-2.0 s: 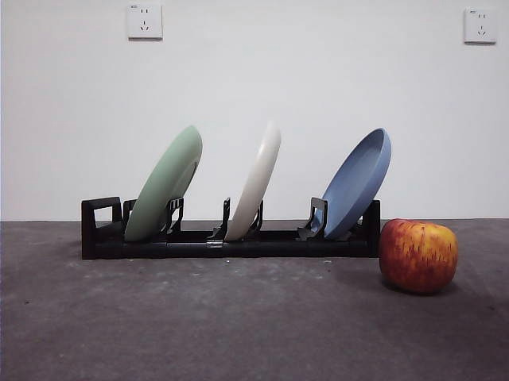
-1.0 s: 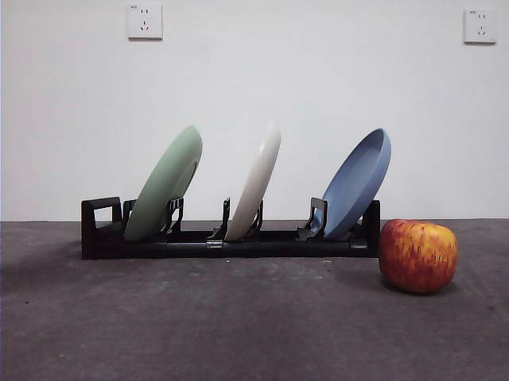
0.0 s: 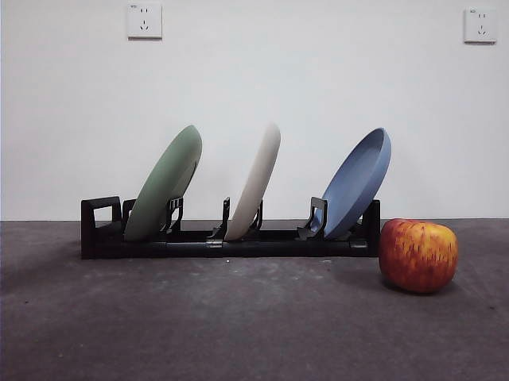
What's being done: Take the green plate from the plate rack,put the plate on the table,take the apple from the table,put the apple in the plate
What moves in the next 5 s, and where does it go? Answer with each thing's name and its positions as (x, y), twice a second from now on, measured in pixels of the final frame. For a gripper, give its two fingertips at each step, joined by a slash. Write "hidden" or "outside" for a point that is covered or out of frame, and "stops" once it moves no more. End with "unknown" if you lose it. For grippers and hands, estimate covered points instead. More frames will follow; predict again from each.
green plate: (163, 183) (163, 183) (163, 183) (164, 182) (171, 155) (191, 40) hidden (62, 129) (196, 242) (197, 279) (196, 284)
left gripper: outside (159, 74)/(184, 66) (174, 135)/(197, 129) (190, 130)/(198, 129) (193, 128)/(199, 128) outside outside (114, 81)/(122, 82) (264, 239)/(270, 240) (262, 266)/(273, 266) (238, 37)/(277, 27)

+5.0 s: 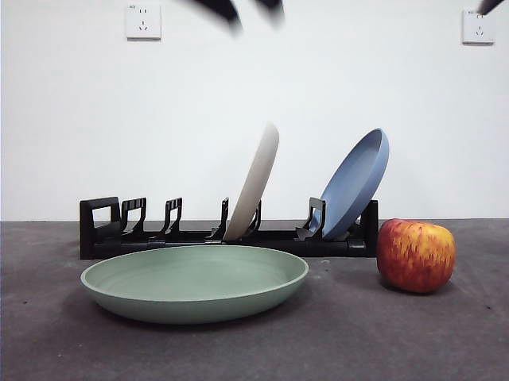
red-yellow apple: (418, 256) (418, 256) (418, 256) (418, 256) (418, 243) (236, 82) (215, 185) (211, 243) (213, 255) stops
right gripper: (479, 11)/(484, 14) (498, 31)/(507, 42) (411, 162)/(493, 177) (381, 250)/(463, 252) (381, 236)/(457, 231) (210, 59)/(266, 102) (182, 182)/(248, 187) (176, 246)/(247, 232) (172, 246)/(253, 235) (161, 211)/(251, 206) outside

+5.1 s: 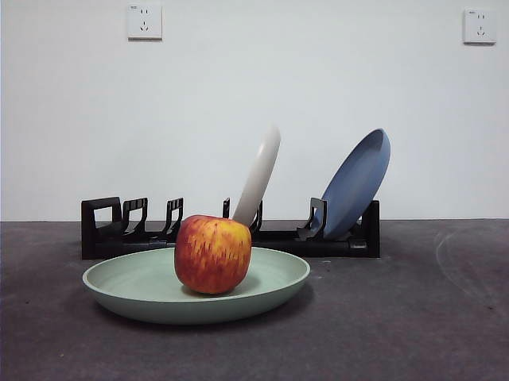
left gripper: outside outside (41, 51)/(72, 18) (58, 67)/(68, 57) (61, 98)/(72, 89) outside outside outside outside outside outside
right gripper: outside outside (324, 61)/(407, 106) (363, 108)/(374, 115) (372, 110)/(383, 117) (372, 110)/(383, 117) (372, 110)/(383, 117) (372, 110)/(383, 117) (374, 111)/(384, 117) (398, 121)/(408, 128) (480, 163)/(485, 169)

